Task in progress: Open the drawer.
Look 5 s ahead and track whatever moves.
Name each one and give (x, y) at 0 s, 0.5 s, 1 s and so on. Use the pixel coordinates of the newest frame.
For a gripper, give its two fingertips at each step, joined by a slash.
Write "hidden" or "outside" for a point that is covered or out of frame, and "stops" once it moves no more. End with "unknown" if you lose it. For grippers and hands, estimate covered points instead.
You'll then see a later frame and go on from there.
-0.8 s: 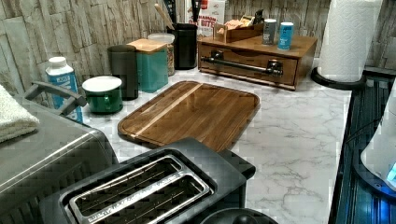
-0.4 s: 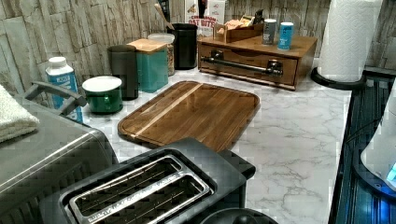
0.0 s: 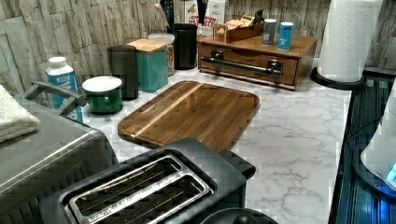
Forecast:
black robot gripper: (171, 27)/(202, 24) (186, 29)/(207, 25) (200, 25)/(215, 20) (216, 36)/(232, 30) (227, 49)/(242, 41) (229, 64)/(242, 55) (229, 72)/(243, 62) (229, 78)/(243, 68) (228, 82)/(243, 73) (224, 84)/(240, 75) (221, 86)/(237, 77)

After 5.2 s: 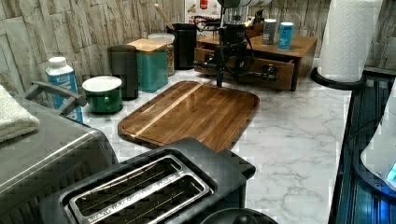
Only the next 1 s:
wooden drawer with black pipe handle: (249, 63) (240, 70) (234, 75)
black robot gripper: (219, 87)/(236, 77) (206, 98)/(224, 87) (199, 106)/(218, 94)

